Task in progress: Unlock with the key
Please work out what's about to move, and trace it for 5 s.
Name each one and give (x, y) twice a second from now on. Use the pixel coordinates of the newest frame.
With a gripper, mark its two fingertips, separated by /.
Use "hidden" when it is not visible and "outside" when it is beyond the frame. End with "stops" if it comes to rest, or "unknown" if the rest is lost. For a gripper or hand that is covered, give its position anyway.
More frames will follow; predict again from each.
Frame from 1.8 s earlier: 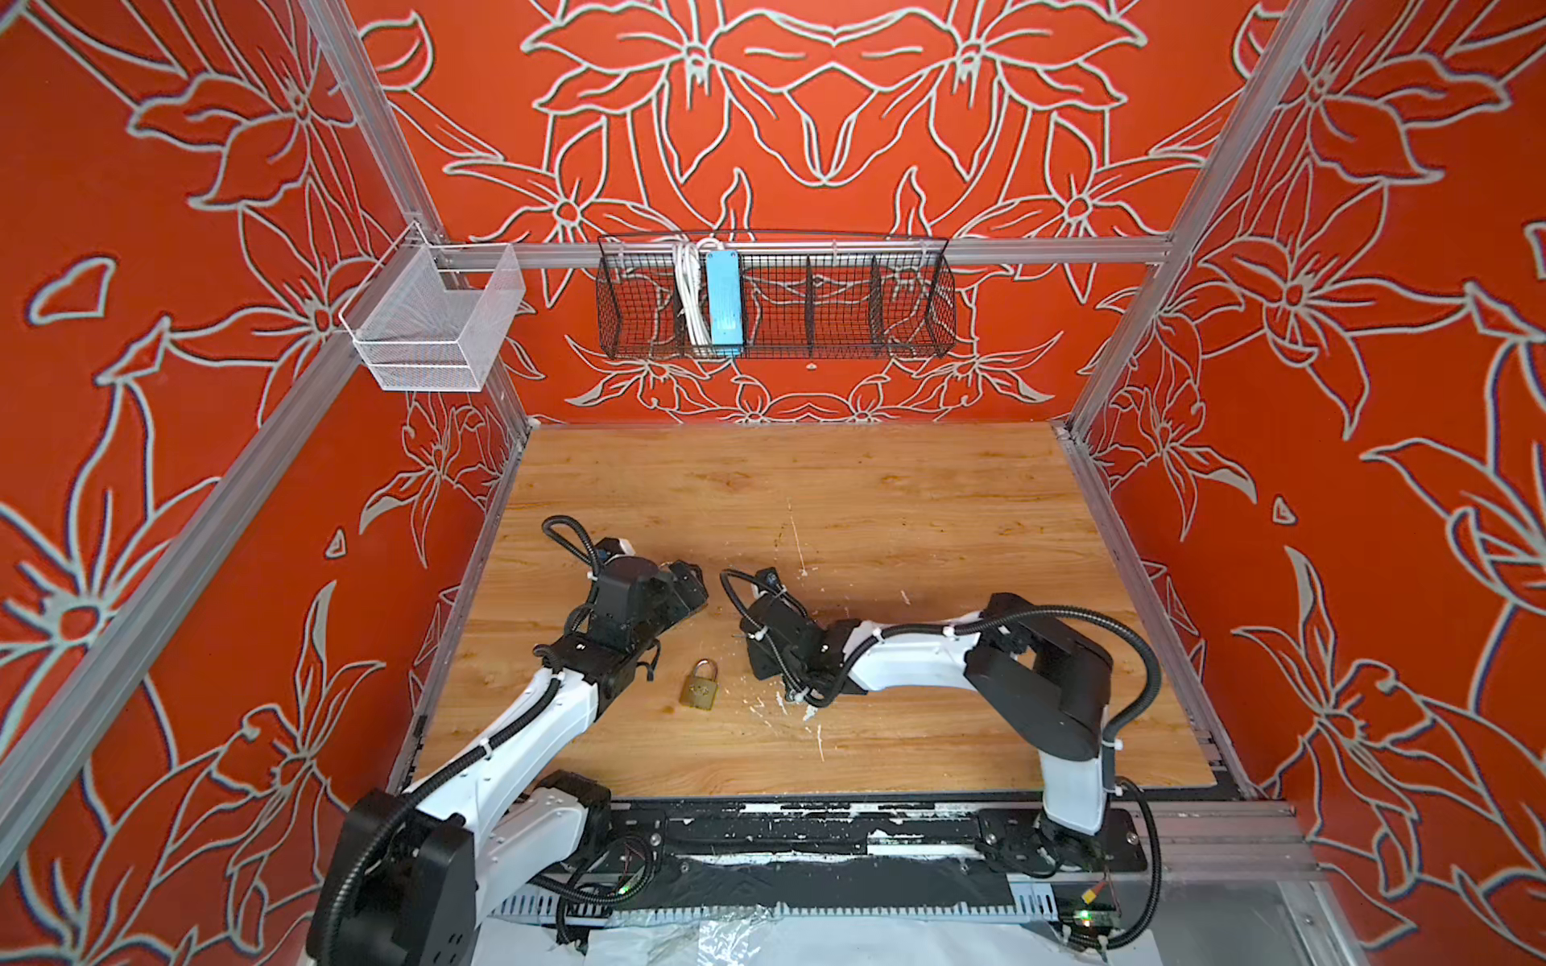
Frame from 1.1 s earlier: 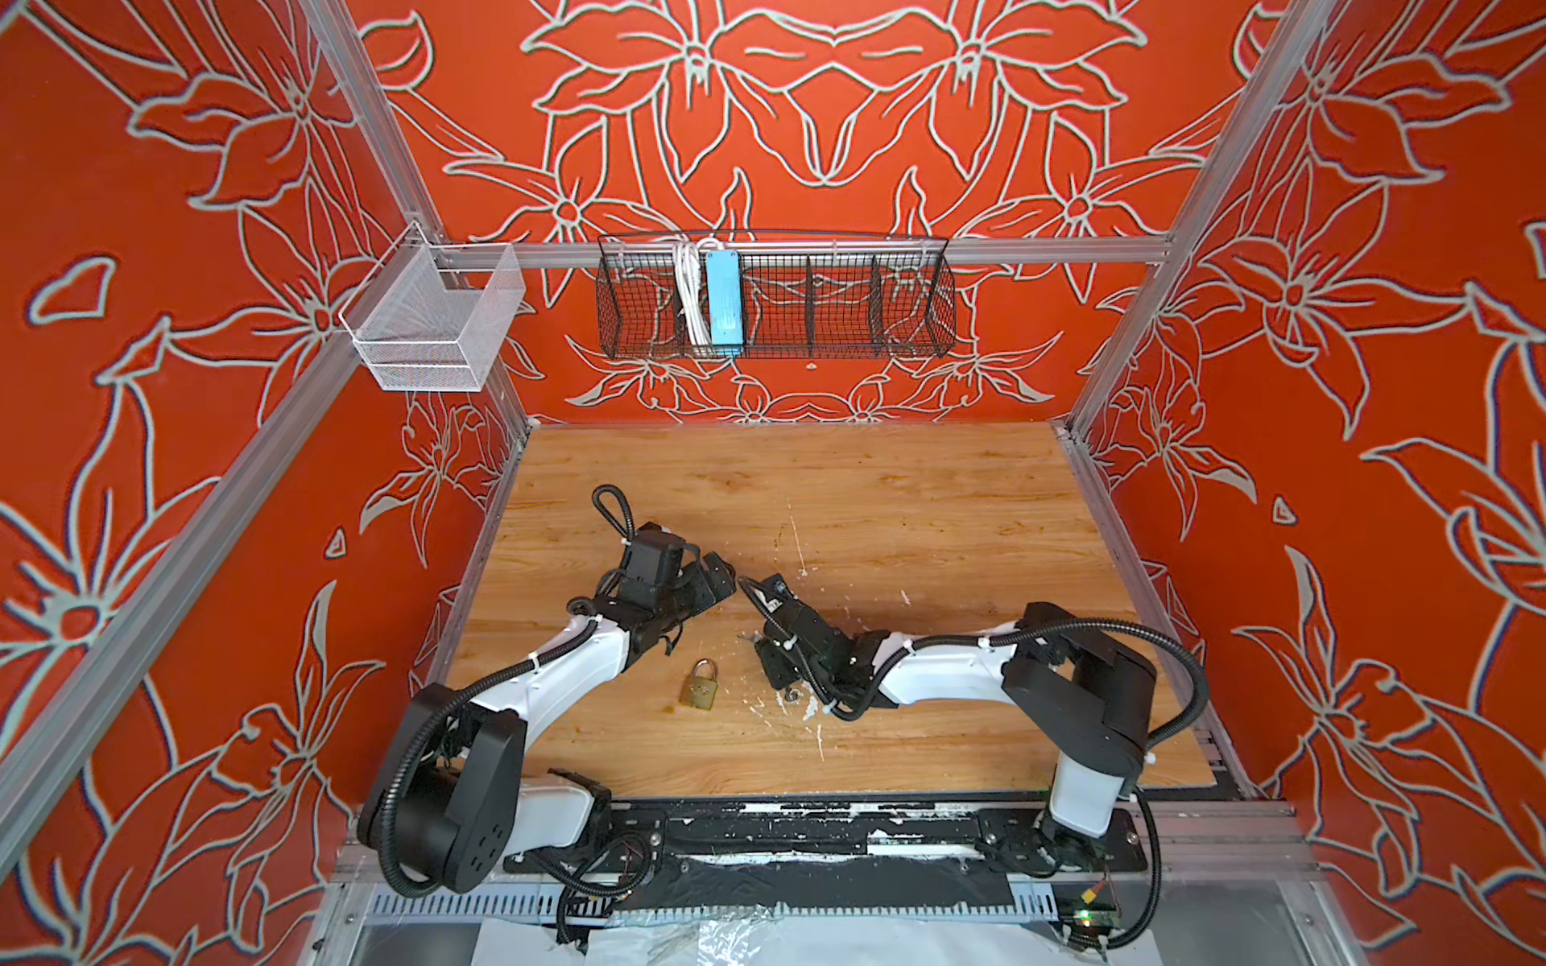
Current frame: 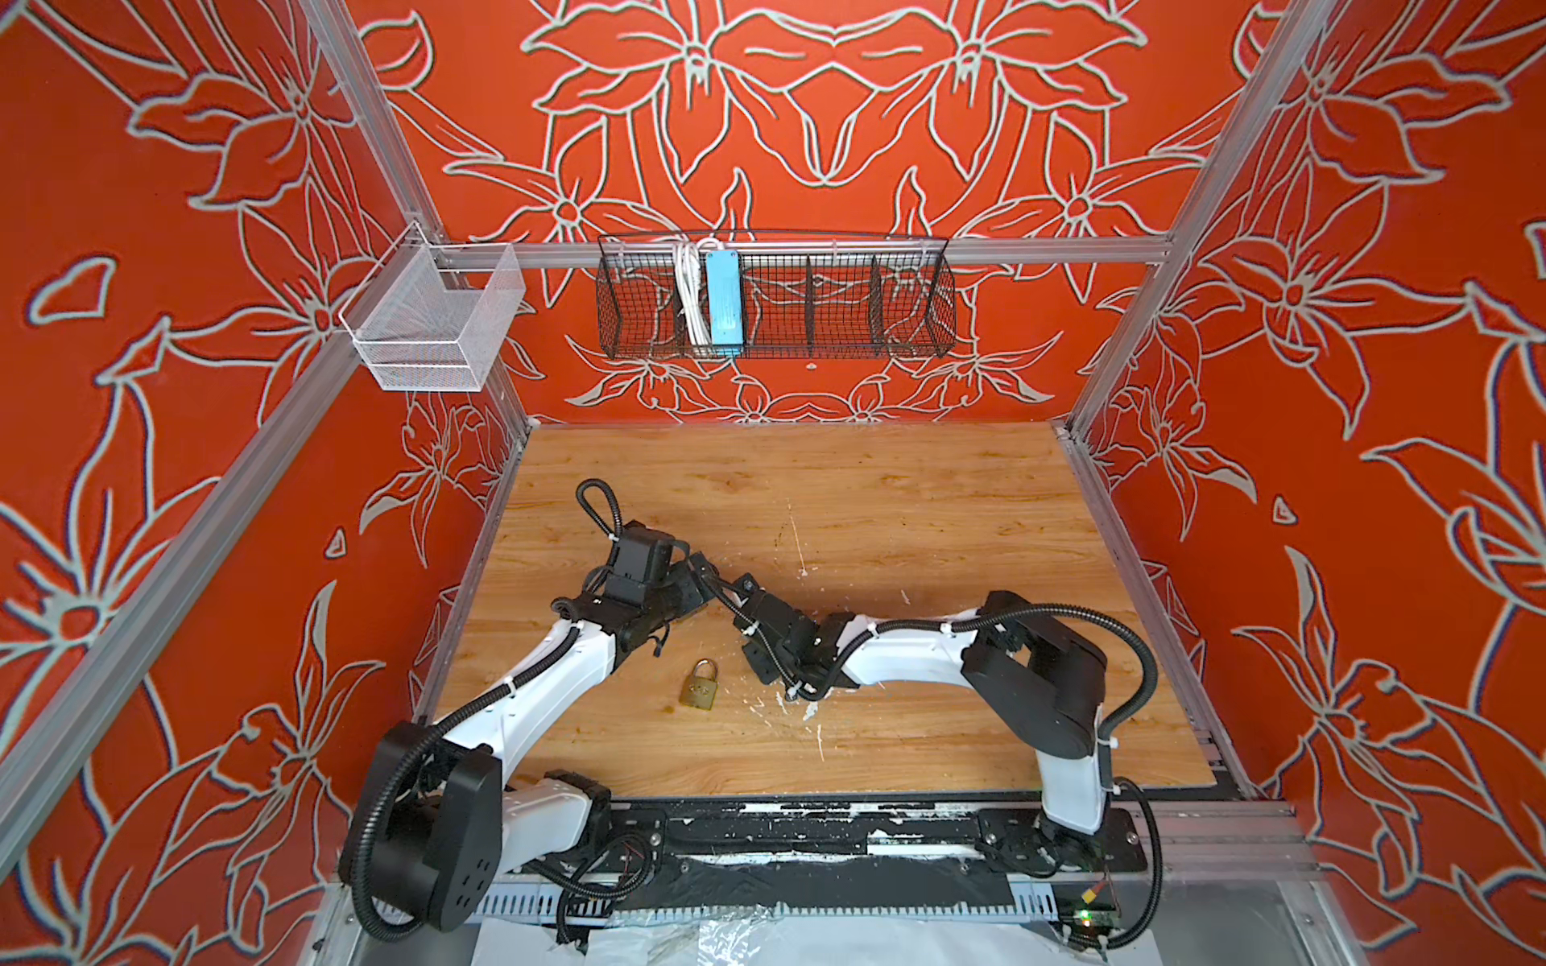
robot's left gripper: (665, 599)/(714, 571) (686, 595)/(730, 570) (709, 589)/(741, 578) (771, 586)/(793, 600) (797, 607)/(810, 625) (809, 623)/(819, 644) (818, 632)/(824, 648) (819, 638)/(820, 642) (817, 633)/(818, 635) (811, 629)/(813, 631) (807, 621)/(808, 623)
robot's right gripper: (758, 641)/(769, 634) (792, 634)/(793, 633) (792, 624)/(793, 623) (808, 628)/(809, 626) (816, 622)/(817, 620) (815, 623)/(816, 621) (814, 624)/(814, 622) (815, 623)/(816, 621) (820, 620)/(821, 618) (826, 612)/(827, 611) (827, 610)/(843, 594)

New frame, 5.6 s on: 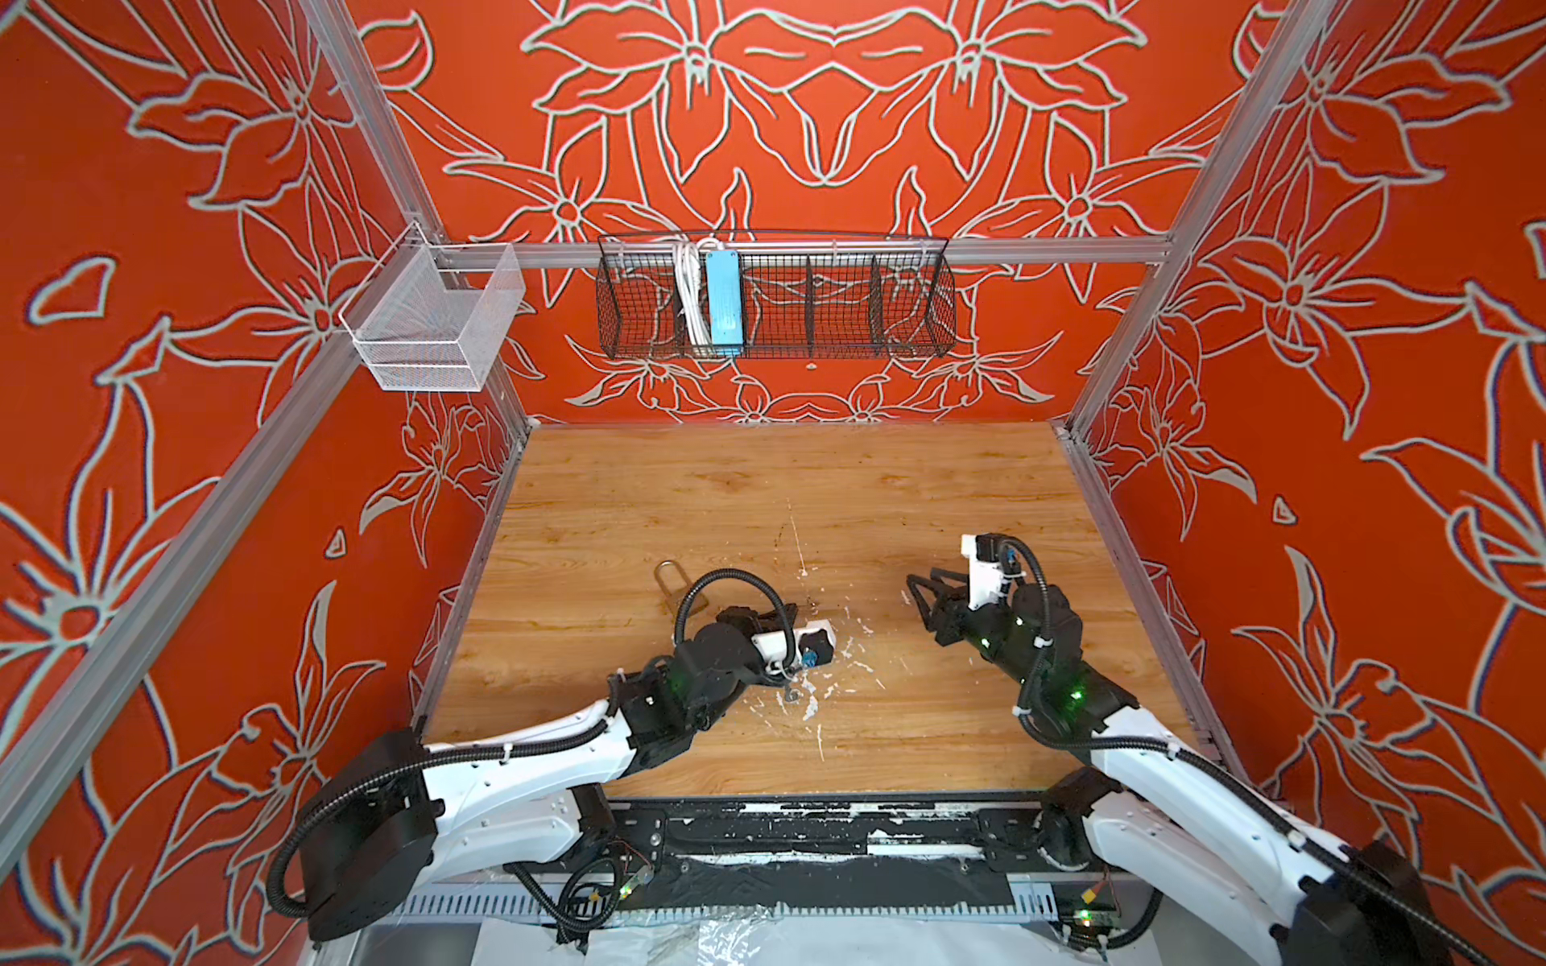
small silver key: hidden (824, 597) (830, 597) (829, 595) (829, 590) (829, 589) (829, 589) (831, 591) (876, 569) (887, 576) (888, 578)
robot's left gripper: (794, 605)/(795, 608) (815, 604)/(814, 605) (831, 601)/(830, 602) (827, 597)/(825, 598) (819, 579)/(818, 580) (820, 577)/(818, 578) (820, 577)/(819, 578) (821, 575)/(817, 577) (784, 530)/(802, 579) (652, 520)/(717, 513) (658, 602)/(711, 573)
robot's right gripper: (908, 578)/(930, 572) (892, 574)/(907, 565) (865, 584)/(869, 571) (842, 601)/(838, 582) (834, 613)/(833, 601) (837, 612)/(836, 601) (836, 608)/(836, 602) (836, 604)/(836, 603) (881, 575)/(881, 574) (897, 577)/(898, 576) (891, 583)/(892, 582)

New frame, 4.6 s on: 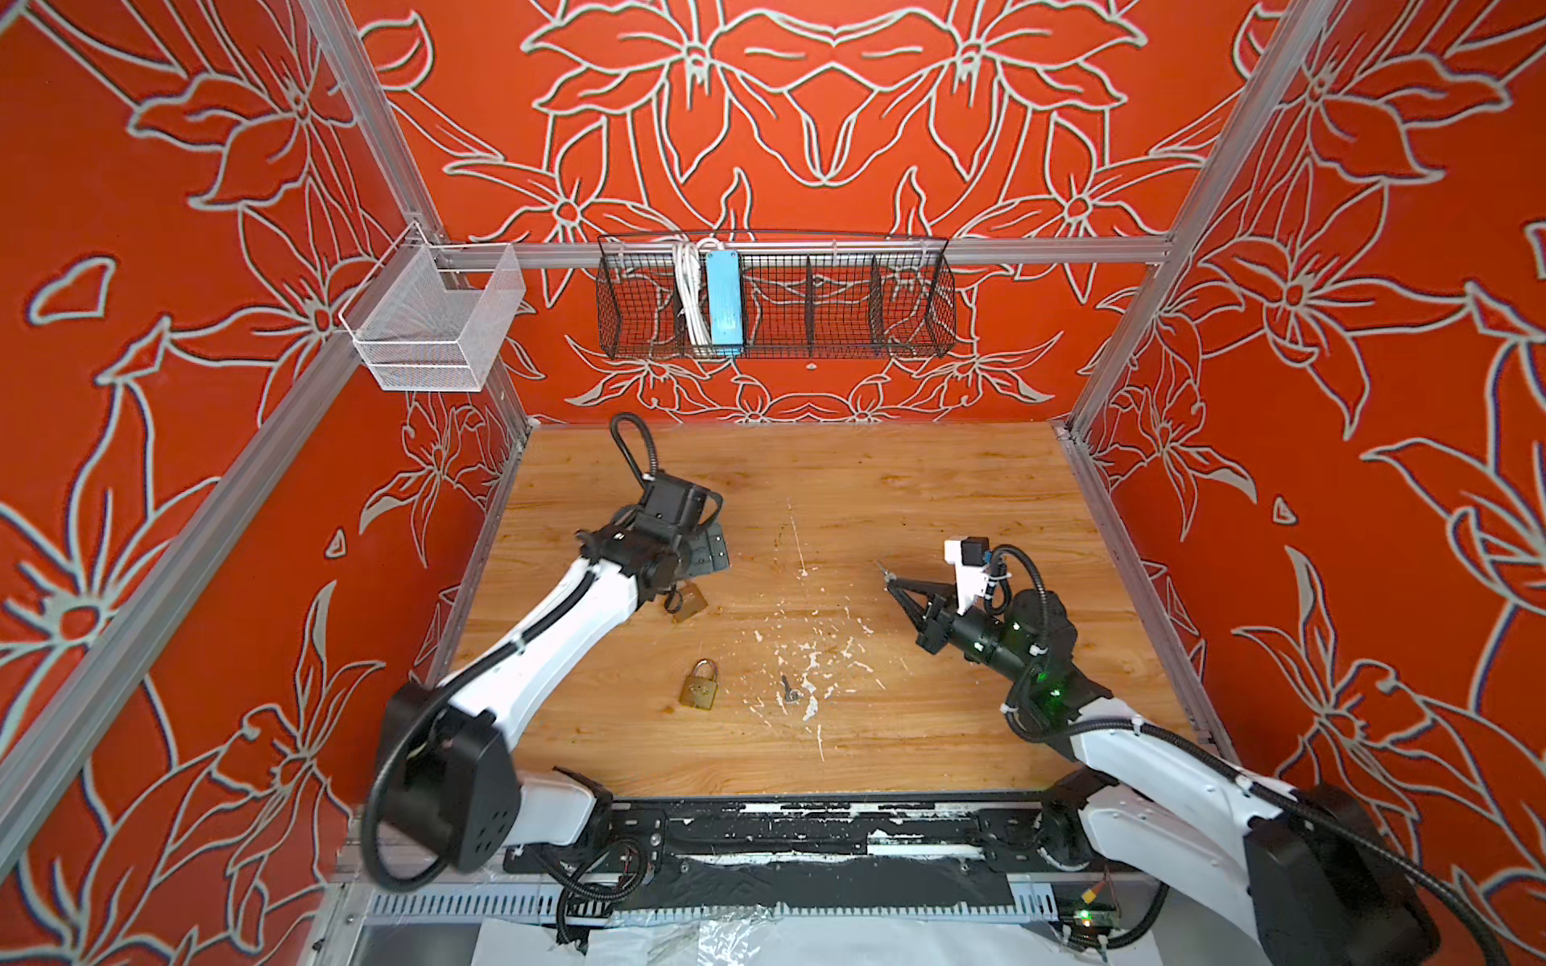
long-shackle brass padlock: (679, 589) (679, 589) (679, 589) (679, 589) (680, 590) (681, 592) hidden hidden hidden (838, 536) (831, 549)
robot's left gripper: (652, 558)/(713, 543) (663, 603)/(715, 574) (654, 619)/(699, 591) (658, 620)/(700, 592) (664, 619)/(701, 589) (673, 611)/(698, 590) (687, 595)/(714, 575) (751, 587)/(779, 570) (783, 592)/(811, 577) (824, 553)/(852, 538) (831, 576)/(854, 557)

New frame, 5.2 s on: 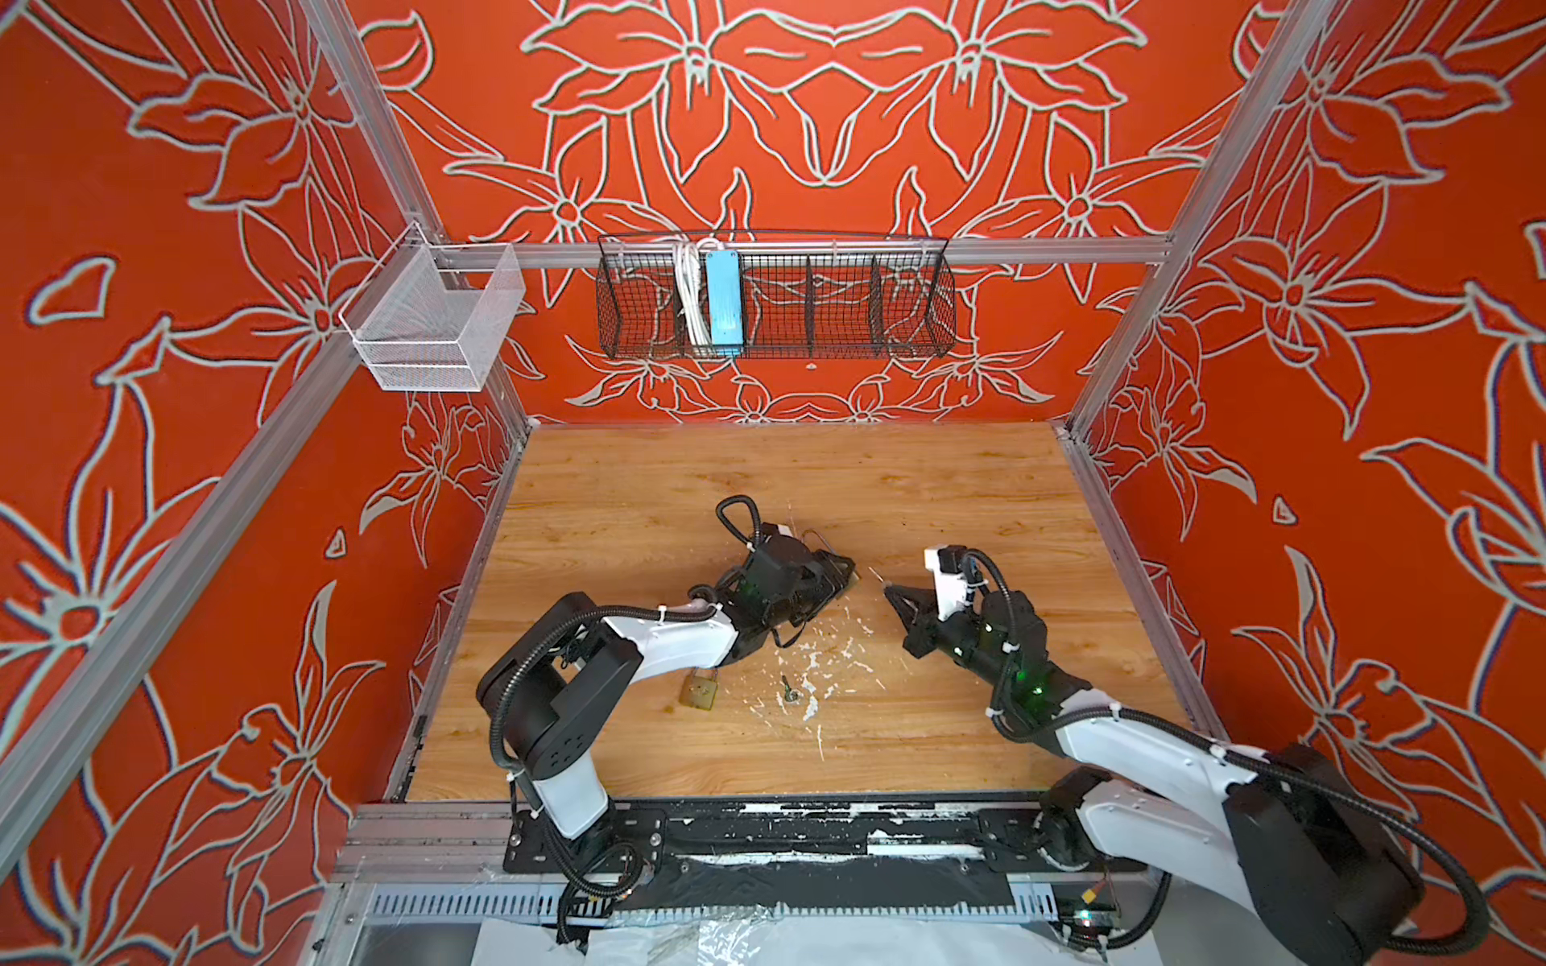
small silver key: (882, 582) (862, 584) (859, 584) (858, 584) (858, 584) (858, 585) (858, 587) (860, 589) (864, 593) (855, 596) (842, 602)
robot's right gripper: (886, 590)/(888, 590) (870, 595)/(871, 594) (867, 593)/(868, 593) (867, 595)/(868, 594) (866, 595)/(867, 594) (866, 596)/(868, 595) (866, 594)/(868, 594) (868, 596)/(870, 595) (867, 598)/(869, 597) (862, 604)/(863, 603) (844, 607)/(844, 607)

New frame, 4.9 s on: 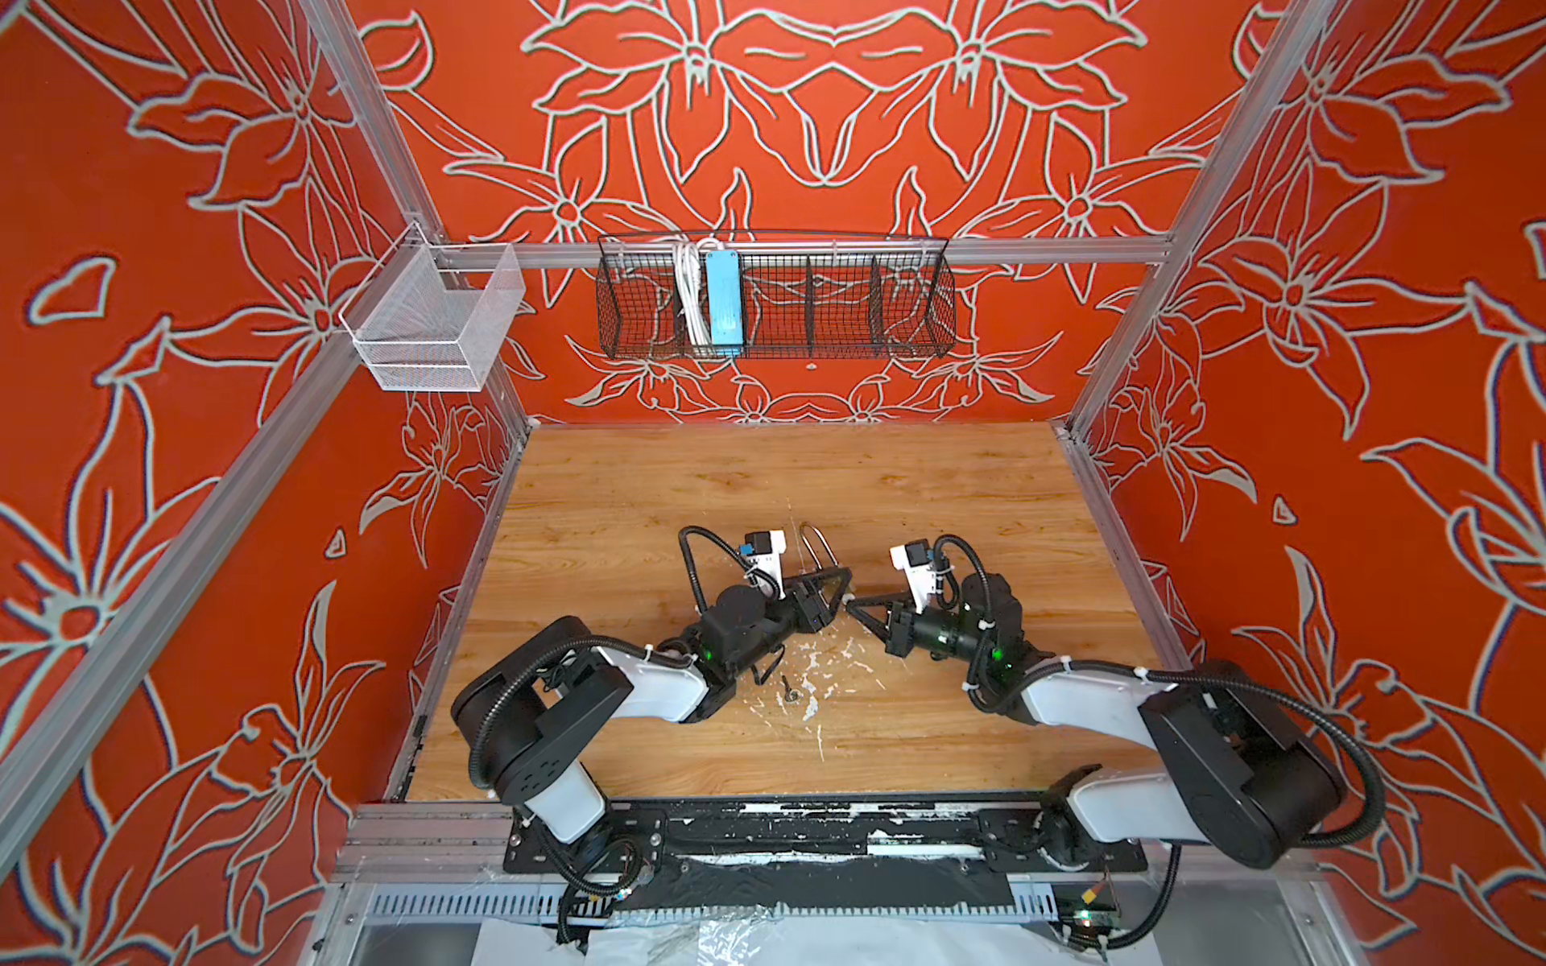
long-shackle brass padlock: (821, 563) (819, 556) (806, 579) (805, 611) (824, 643) (829, 640) (832, 632) (835, 624) (824, 586) (810, 542) (788, 513)
robot's left gripper: (829, 577)/(851, 576) (824, 570)/(847, 582) (792, 572)/(820, 584) (805, 629)/(822, 653) (822, 654)/(838, 676) (843, 651)/(859, 674) (828, 623)/(851, 642) (811, 611)/(839, 630) (806, 589)/(837, 604) (797, 529)/(827, 537) (749, 508)/(778, 508)
robot's right gripper: (846, 606)/(847, 606) (834, 608)/(835, 608) (846, 601)/(865, 575) (855, 598)/(879, 574) (848, 608)/(862, 579) (841, 608)/(854, 583) (852, 586)/(884, 573) (868, 587)/(909, 580) (882, 587)/(927, 583) (907, 576)/(961, 577) (908, 578)/(961, 579)

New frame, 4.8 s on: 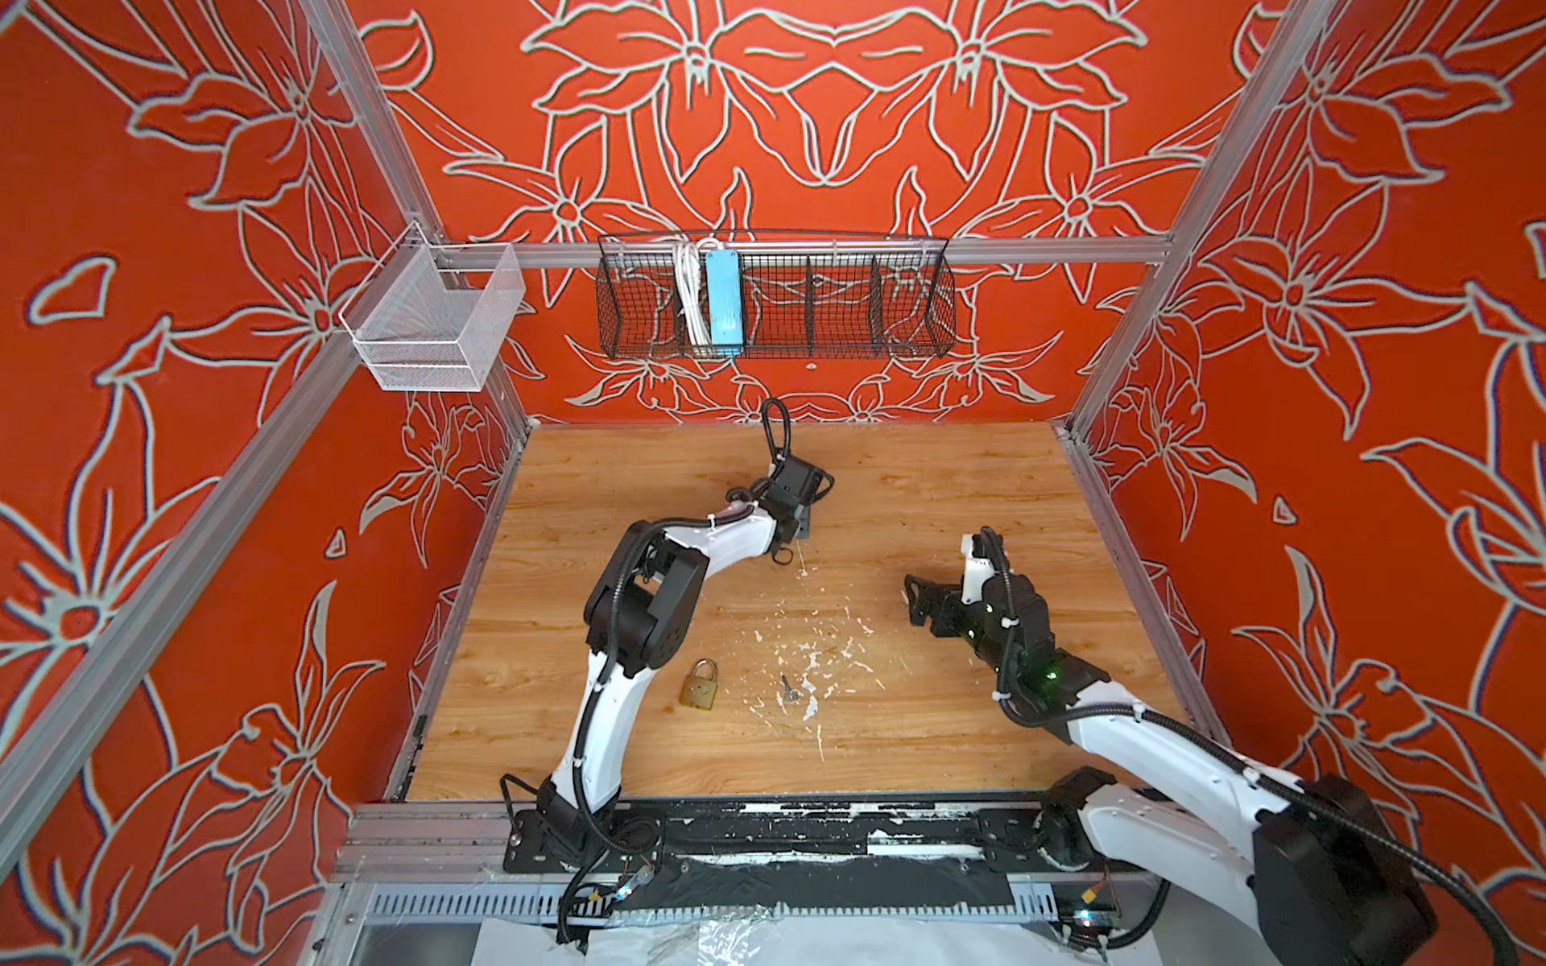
long-shackle brass padlock: (802, 519) (772, 505) stops
robot's left gripper: (763, 510)/(793, 511) (747, 509)/(775, 507) (722, 516)/(775, 513) (691, 607)/(748, 605) (698, 605)/(754, 622) stops
robot's right gripper: (909, 577)/(962, 578) (908, 577)/(962, 578) (898, 583)/(950, 581) (827, 609)/(859, 591) (821, 641)/(844, 619) (814, 662)/(830, 641) (792, 686)/(803, 670) (791, 701)/(800, 686) stops

